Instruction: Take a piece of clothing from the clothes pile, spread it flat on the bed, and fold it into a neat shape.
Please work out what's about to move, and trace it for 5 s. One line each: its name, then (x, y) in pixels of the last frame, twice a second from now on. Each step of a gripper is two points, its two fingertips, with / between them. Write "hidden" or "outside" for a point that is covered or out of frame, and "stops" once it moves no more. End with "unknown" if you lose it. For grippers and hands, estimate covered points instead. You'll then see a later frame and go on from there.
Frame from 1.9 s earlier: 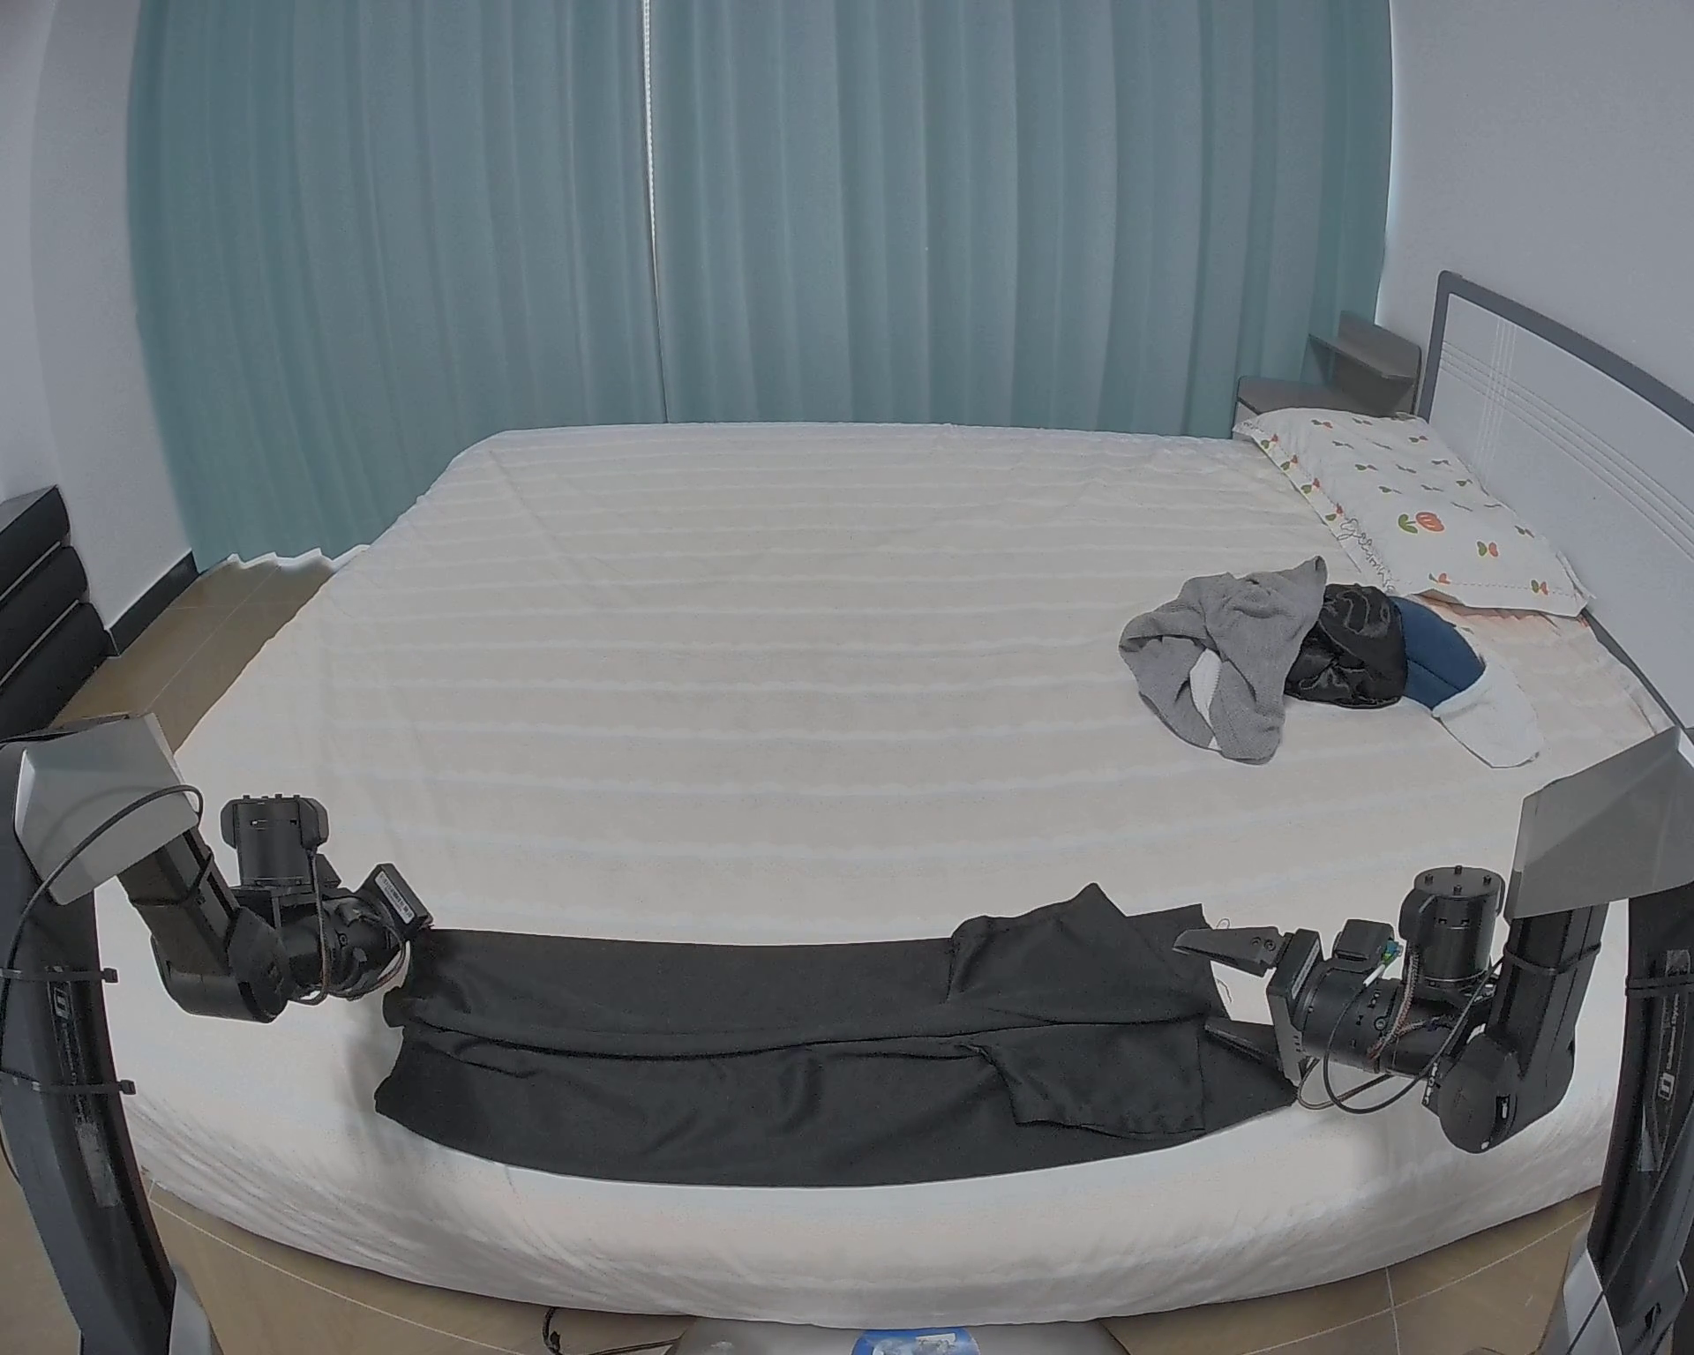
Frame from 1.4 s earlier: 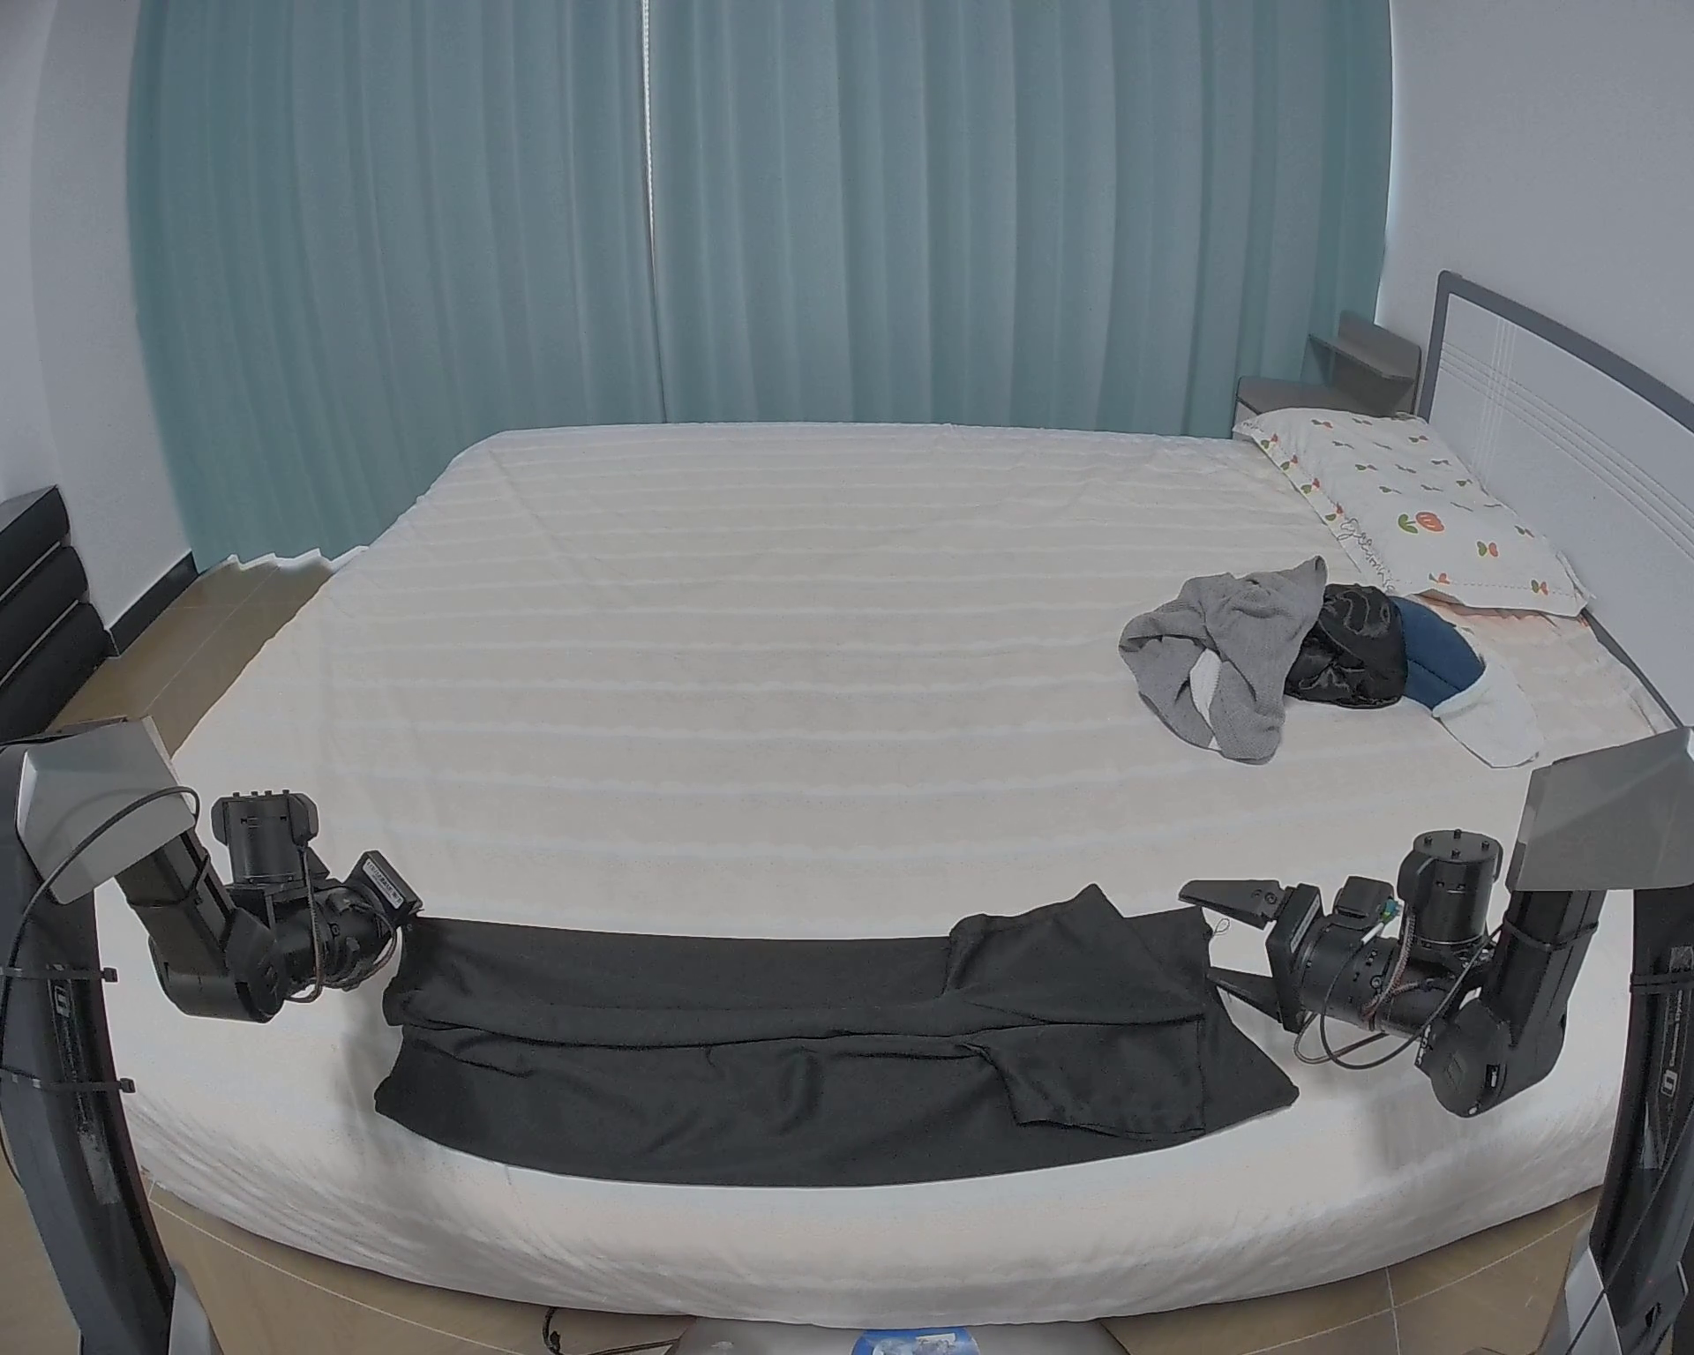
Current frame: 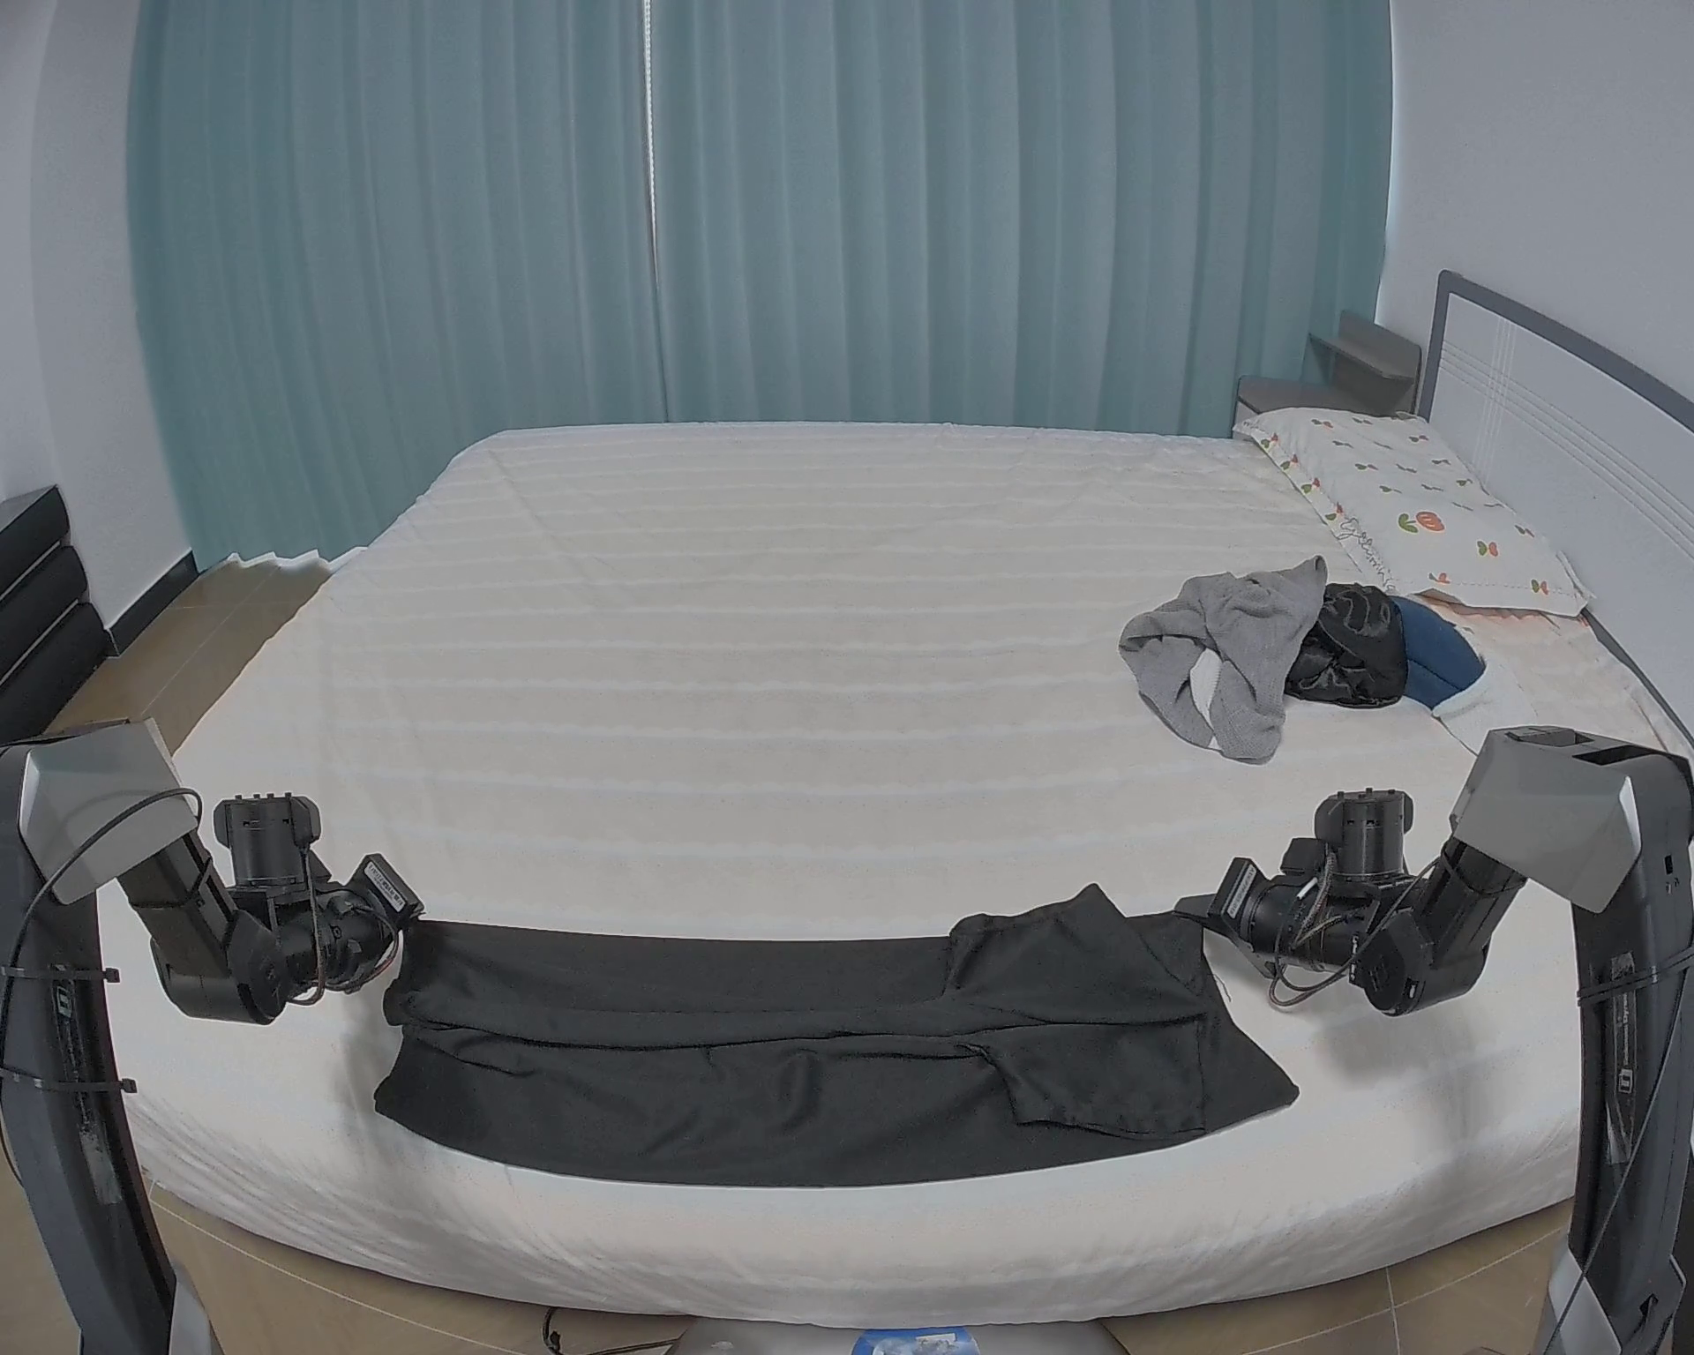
black shirt: (831, 1045) (834, 1037) (834, 1037) (834, 1035) (832, 980) (833, 961) (836, 955) (834, 953) stops
robot's left gripper: (416, 911)/(420, 906) (416, 912)/(419, 908) (404, 929)/(431, 892) (380, 941)/(426, 855) (365, 1018)/(412, 928) (393, 1047)/(452, 968) (429, 1018)/(432, 1014) (414, 1025)/(418, 1021) (414, 1024)/(417, 1020) (404, 1015)/(408, 1010) (376, 1001)/(380, 996)
robot's right gripper: (1183, 890)/(1187, 895) (1187, 857)/(1191, 861) (1166, 839)/(1203, 878) (1185, 816)/(1228, 890) (1211, 830)/(1242, 926) (1205, 870)/(1236, 964) (1190, 916)/(1233, 1006) (1157, 925)/(1211, 1010) (1159, 954)/(1181, 980) (1181, 965)/(1185, 970) (1185, 993)/(1189, 997)

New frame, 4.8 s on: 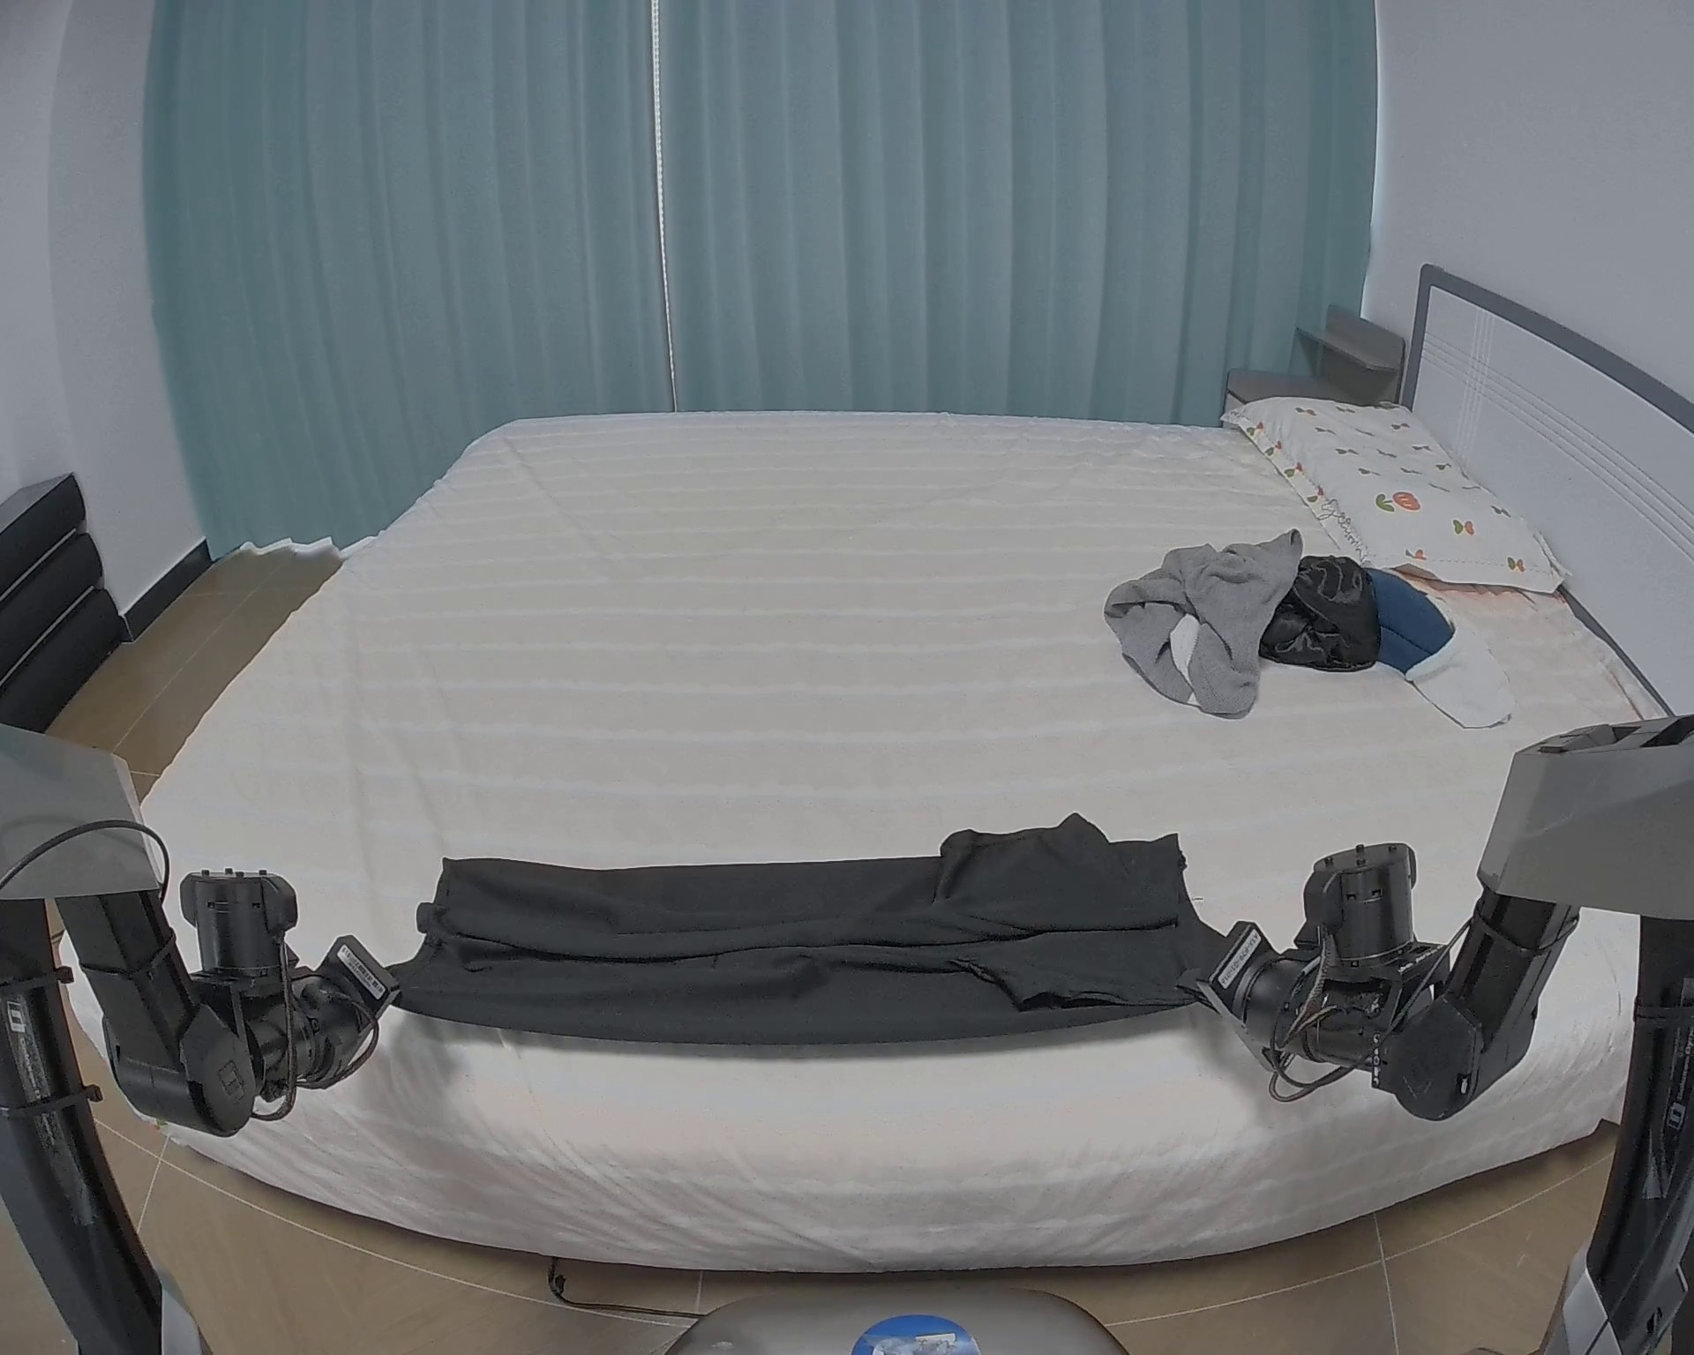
black shirt: (823, 942) (824, 958) (825, 974) (826, 990) stops
robot's left gripper: (384, 994)/(387, 989) (378, 1025)/(382, 1021) (372, 1065)/(404, 1032) (336, 1033)/(396, 954) (369, 963)/(429, 880) (422, 950)/(425, 946) (401, 985)/(445, 938) (380, 906)/(440, 827) (427, 882)/(453, 854) (438, 875)/(441, 871) (438, 877)/(441, 873)
robot's right gripper: (1187, 972)/(1191, 977) (1189, 1025)/(1194, 1028) (1163, 1029)/(1216, 1064) (1228, 942)/(1303, 1001) (1239, 908)/(1309, 973) (1232, 906)/(1301, 971) (1230, 908)/(1299, 973) (1216, 912)/(1283, 980) (1202, 876)/(1267, 946) (1153, 836)/(1220, 905) (1130, 843)/(1197, 908)

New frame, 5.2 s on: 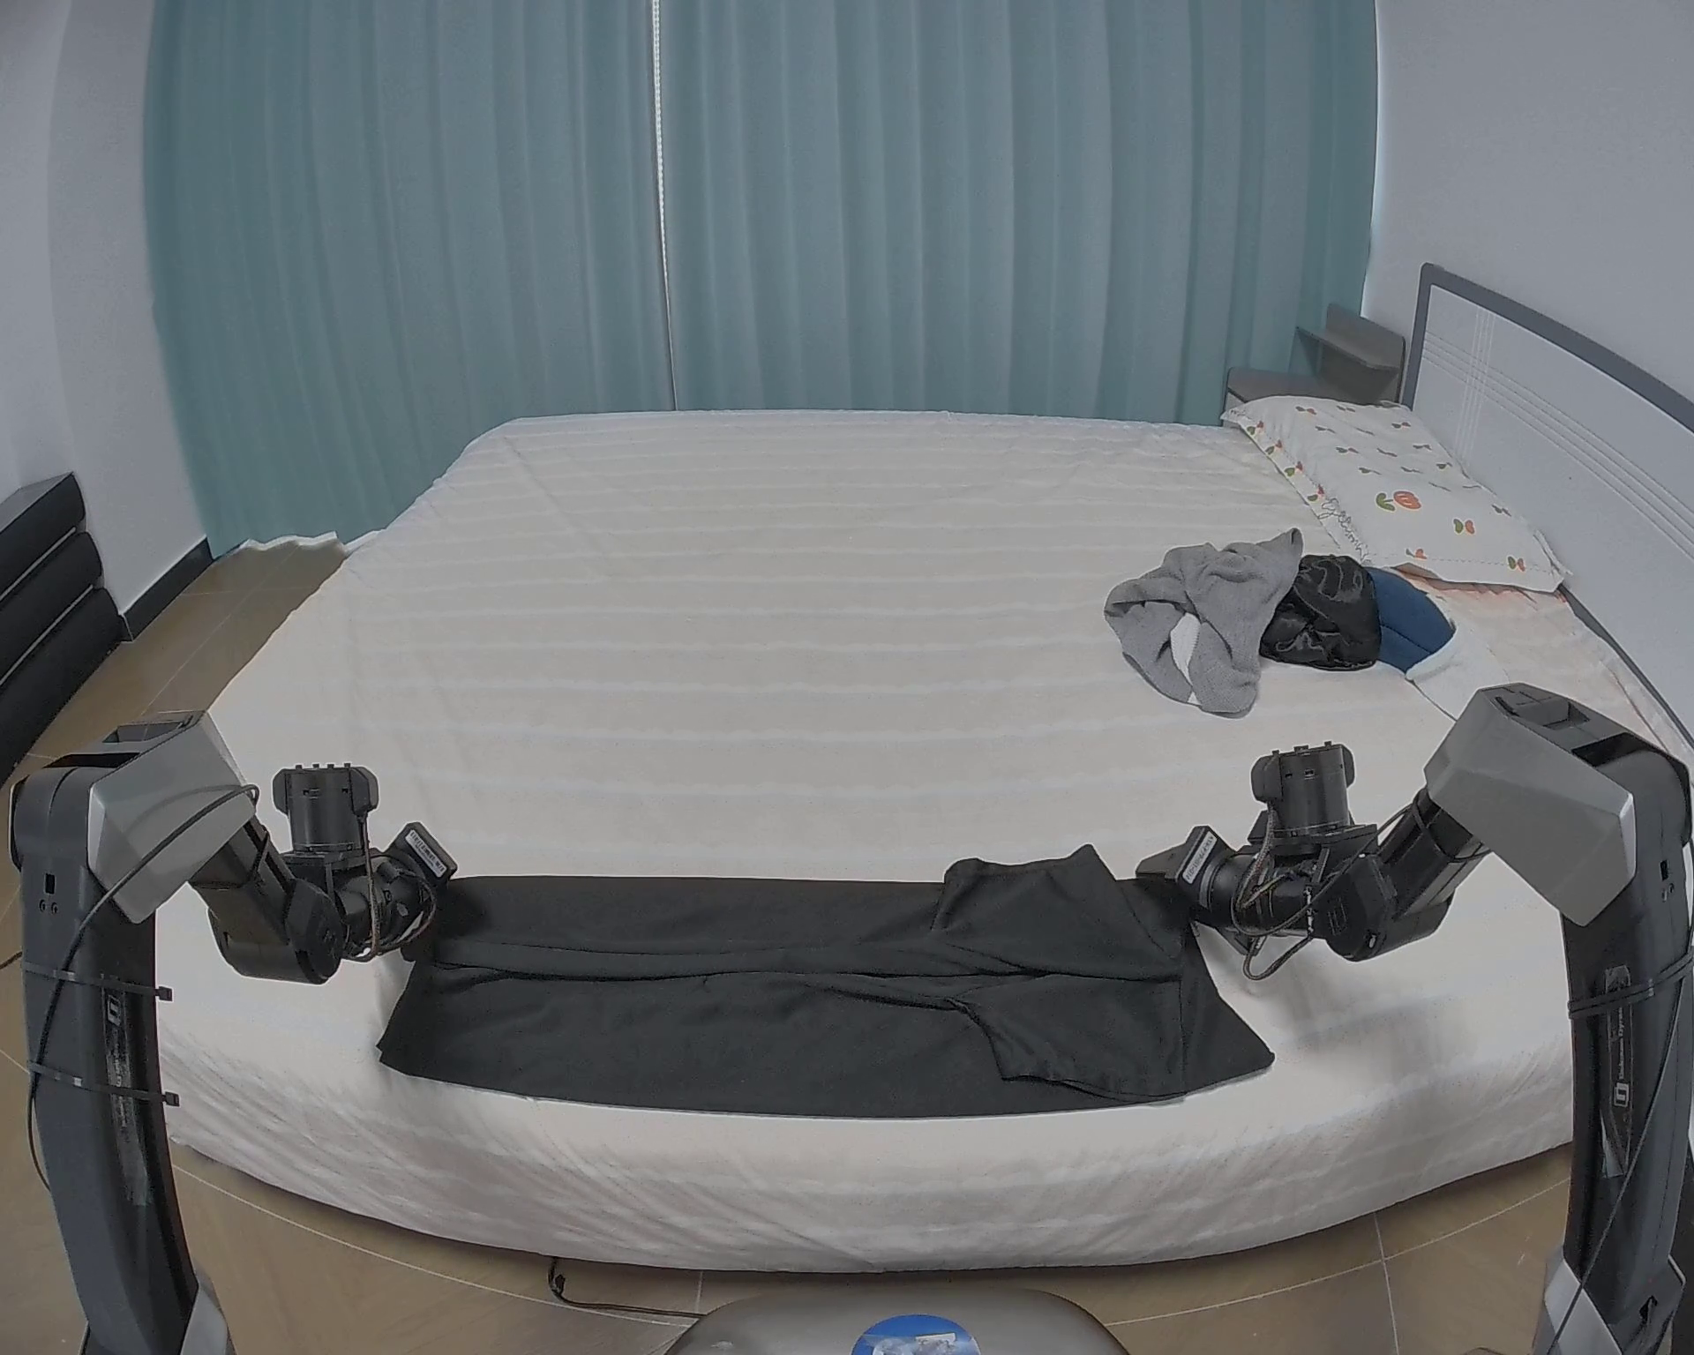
robot's left gripper: (438, 877)/(441, 874) (438, 877)/(441, 873) (412, 907)/(467, 832) (399, 910)/(446, 828) (396, 909)/(443, 827) (380, 917)/(425, 833) (377, 932)/(423, 845) (393, 959)/(449, 877) (434, 926)/(438, 921) (429, 917)/(432, 912) (425, 899)/(429, 894)
robot's right gripper: (1151, 865)/(1180, 892) (1178, 863)/(1182, 867) (1155, 807)/(1223, 869) (1100, 816)/(1178, 863) (1086, 856)/(1166, 894) (1139, 892)/(1144, 894) (1166, 899)/(1171, 901) (1128, 862)/(1204, 917) (1107, 890)/(1188, 961) (1114, 894)/(1151, 928) (1128, 891)/(1132, 895)

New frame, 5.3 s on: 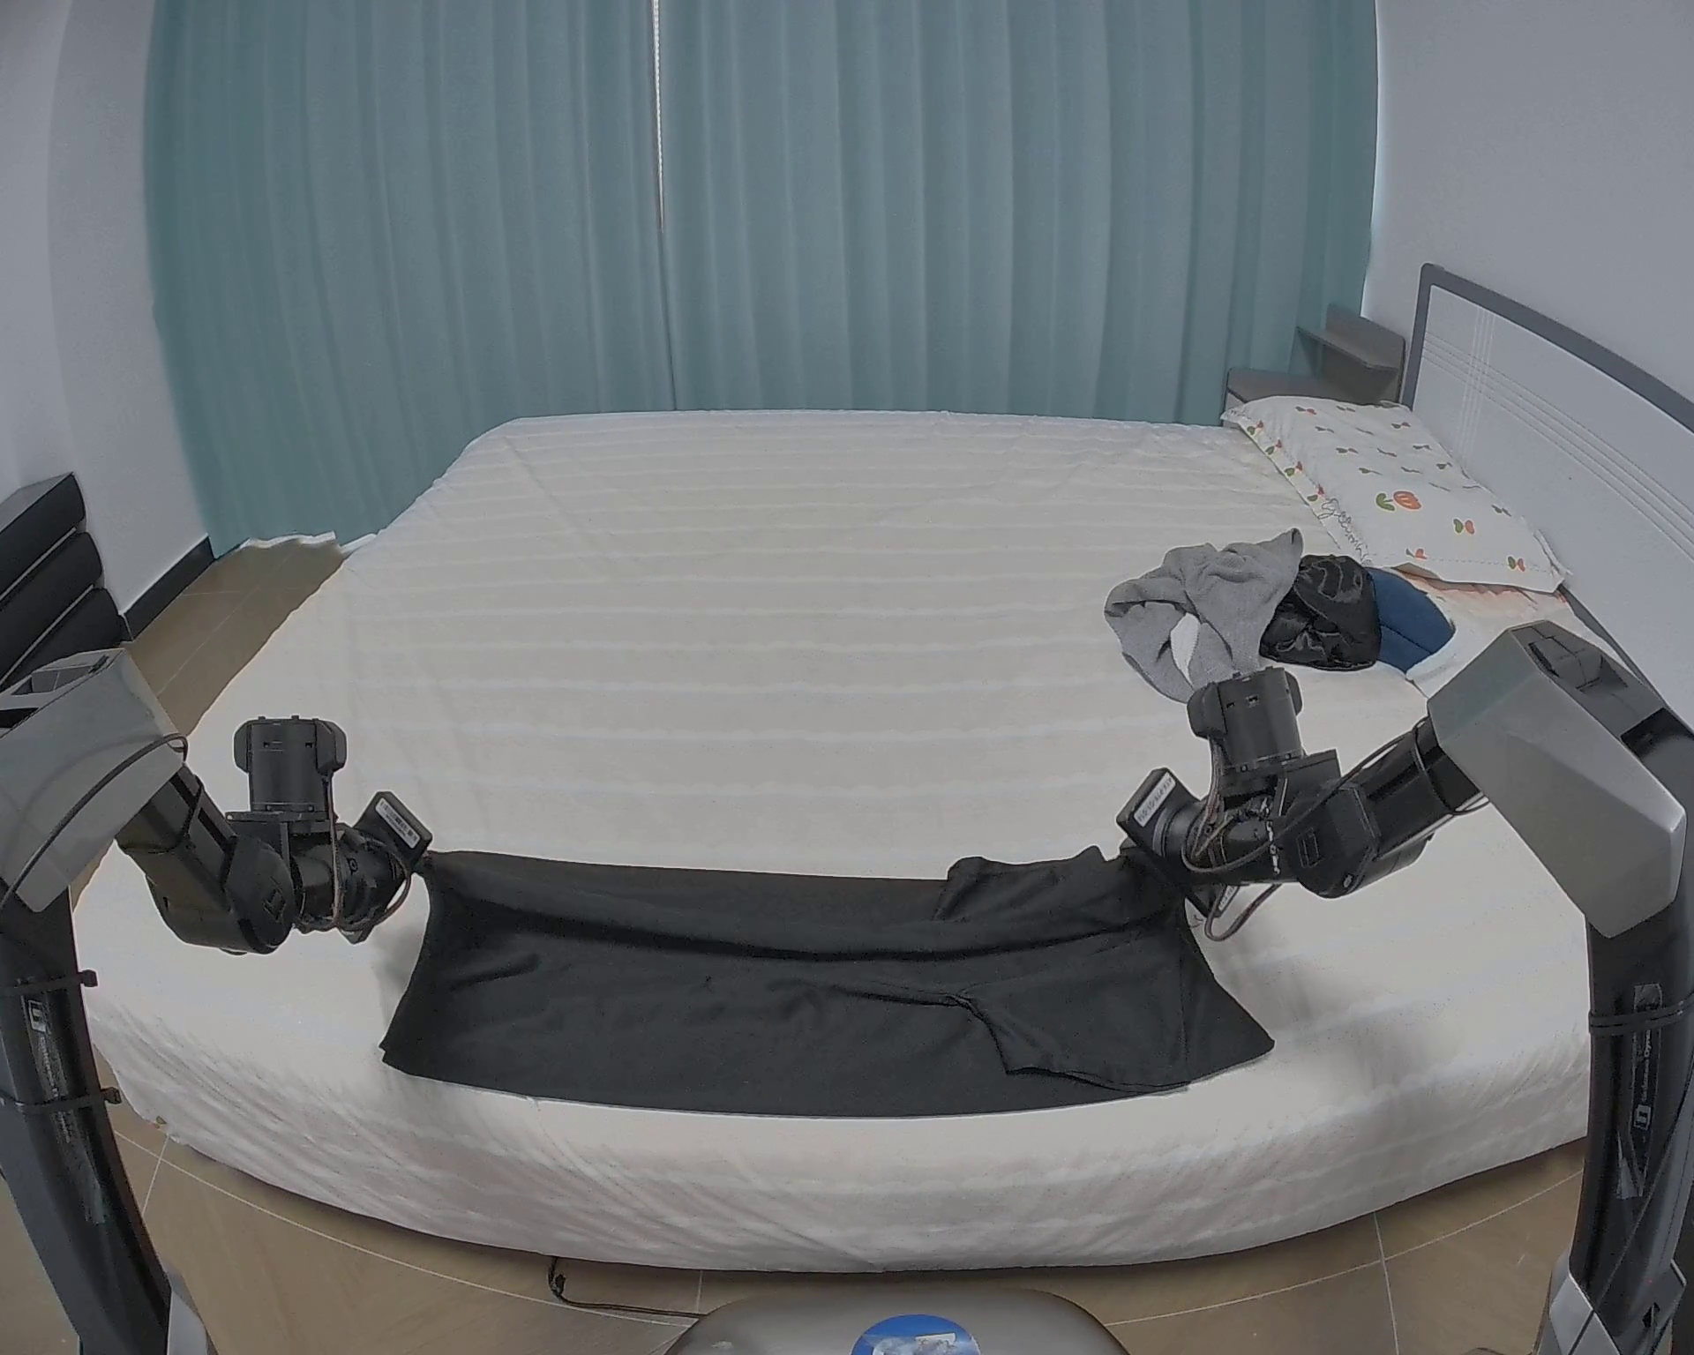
robot's left gripper: (416, 853)/(419, 848) (406, 814)/(409, 809) (419, 915)/(424, 911) (427, 934)/(432, 931) (423, 925)/(427, 921) (392, 958)/(461, 905) (392, 912)/(456, 838) (435, 883)/(439, 879) (430, 879)/(434, 874) (393, 923)/(450, 847) (413, 937)/(488, 887)
robot's right gripper: (1131, 822)/(1134, 826) (1148, 778)/(1151, 783) (1150, 897)/(1155, 900) (1149, 919)/(1154, 922) (1154, 924)/(1159, 927) (1114, 904)/(1191, 955) (1155, 832)/(1213, 920) (1167, 818)/(1216, 910) (1164, 830)/(1213, 921) (1166, 842)/(1216, 933) (1160, 847)/(1210, 937)

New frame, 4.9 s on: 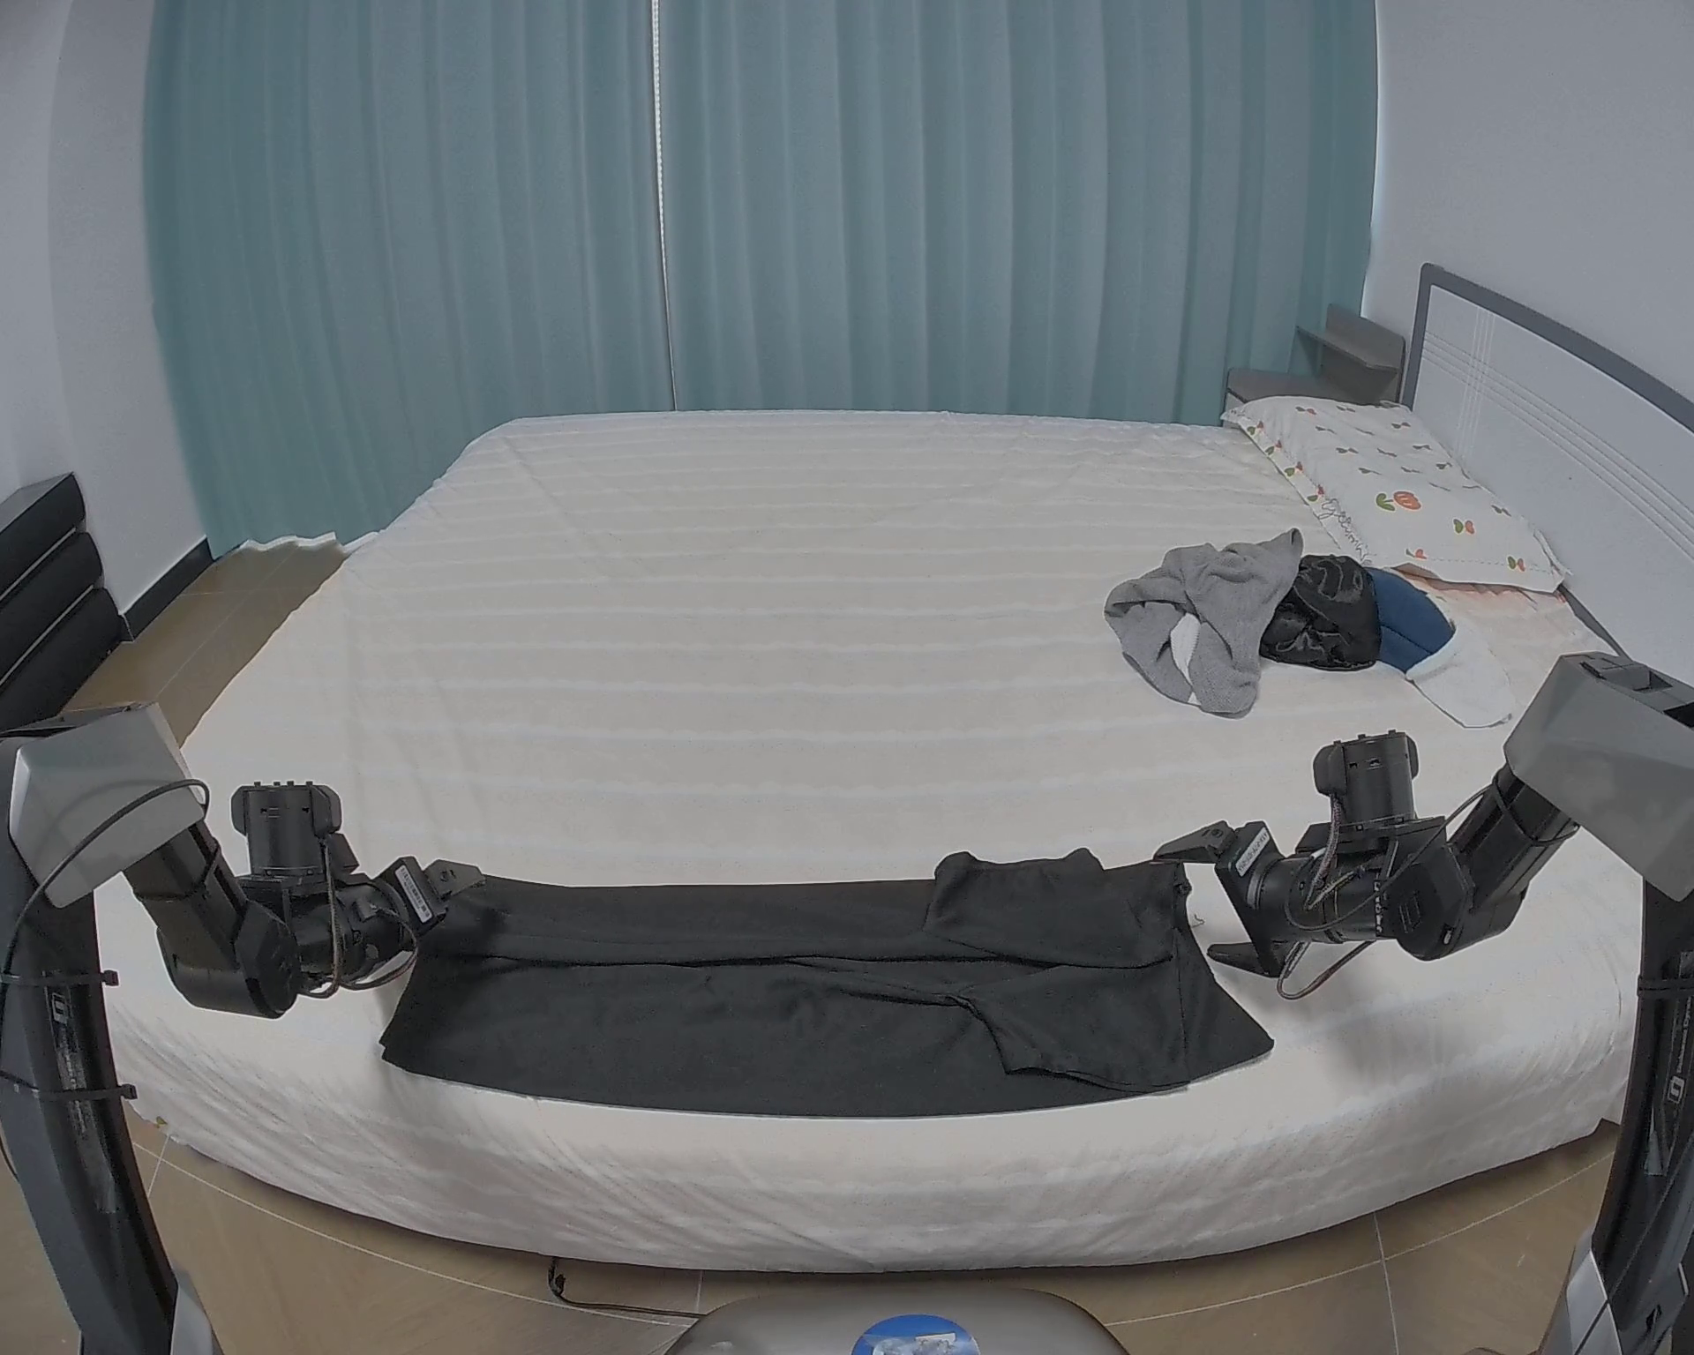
black shirt: (823, 990) (823, 990) (823, 990) (823, 984) (823, 966) (815, 949) (781, 947) (728, 945) (664, 937) (633, 952) (630, 965)
robot's left gripper: (409, 933)/(483, 879) (421, 947)/(501, 908) (460, 950)/(471, 945) (457, 933)/(464, 930) (459, 913)/(466, 909) (472, 890)/(479, 886) (487, 860)/(495, 855) (526, 830)/(535, 824) (642, 806)/(652, 800) (703, 826)/(715, 820) (696, 850)/(805, 786)
robot's right gripper: (1161, 847)/(1212, 937) (1159, 845)/(1210, 935) (1159, 844)/(1210, 935) (1168, 838)/(1216, 930) (1174, 835)/(1220, 929) (1175, 833)/(1220, 927) (1184, 816)/(1223, 912) (1181, 830)/(1220, 925) stops

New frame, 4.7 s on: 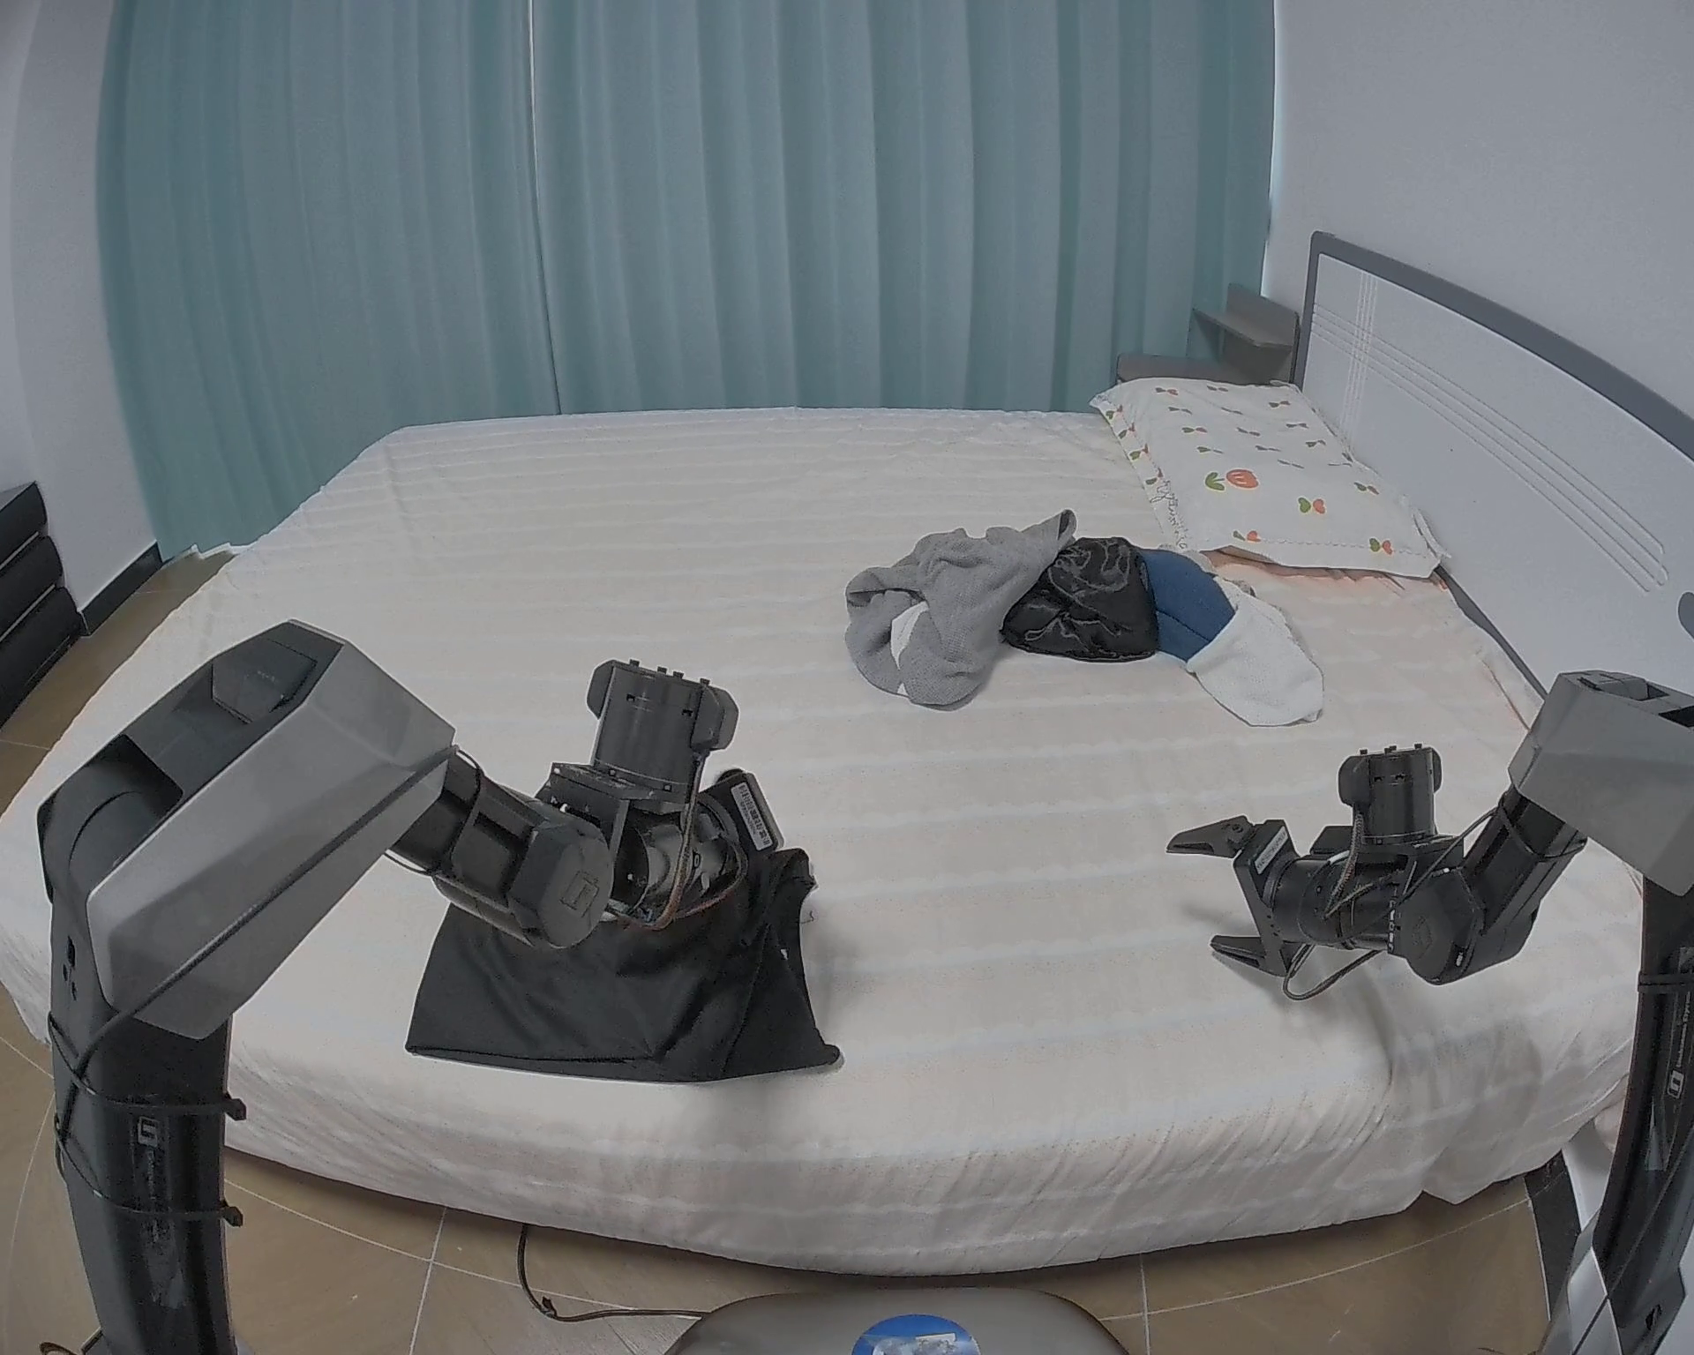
black shirt: (627, 963) (633, 966) (681, 967) (730, 968) (799, 972) (898, 979) (939, 983) (943, 985) stops
robot's left gripper: (698, 850)/(767, 817) (675, 850)/(781, 780) (587, 891)/(669, 801) (498, 921)/(552, 822) (500, 942)/(545, 839) stops
robot's right gripper: (1176, 835)/(1217, 929) (1175, 841)/(1216, 933) (1169, 847)/(1212, 937) (1150, 842)/(1201, 930) (1059, 883)/(1147, 944) (990, 890)/(1102, 924) (966, 918)/(1087, 924) (1039, 961)/(1159, 957) (1152, 1006)/(1265, 1010) (1123, 953)/(1215, 994) (1124, 976)/(1184, 1004)

